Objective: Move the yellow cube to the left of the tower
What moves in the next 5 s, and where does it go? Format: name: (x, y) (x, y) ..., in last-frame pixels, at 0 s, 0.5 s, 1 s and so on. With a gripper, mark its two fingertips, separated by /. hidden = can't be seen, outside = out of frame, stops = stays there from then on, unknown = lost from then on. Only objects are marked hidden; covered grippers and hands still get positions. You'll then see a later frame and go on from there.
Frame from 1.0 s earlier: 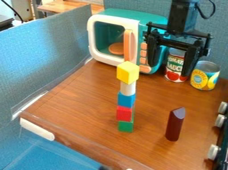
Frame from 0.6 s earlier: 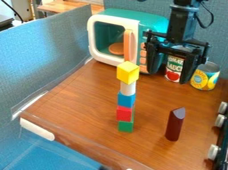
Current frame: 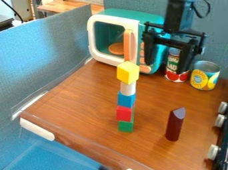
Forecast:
yellow cube: (128, 72) (128, 72) (128, 72) (128, 72) (128, 72) (129, 73) (118, 67) (103, 60) (98, 65) (95, 72) (86, 79)
black robot gripper: (149, 65)/(179, 73) (124, 57)/(152, 65) (111, 54)/(138, 61) (113, 62)/(138, 69) (115, 66)/(137, 73) (117, 70)/(135, 75) (107, 66)/(124, 69) (92, 59)/(110, 61) (87, 66)/(105, 66) (85, 73)/(103, 73) (77, 81)/(94, 79)

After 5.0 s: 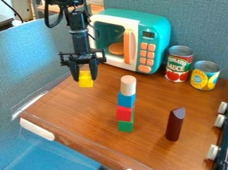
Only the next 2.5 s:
yellow cube: (86, 79) (93, 81) (96, 88) (97, 94) stops
black robot gripper: (77, 81)/(94, 79) (85, 83)/(101, 82) (88, 90)/(104, 89) (89, 94)/(106, 94) (89, 91)/(113, 90) (102, 67)/(128, 70)

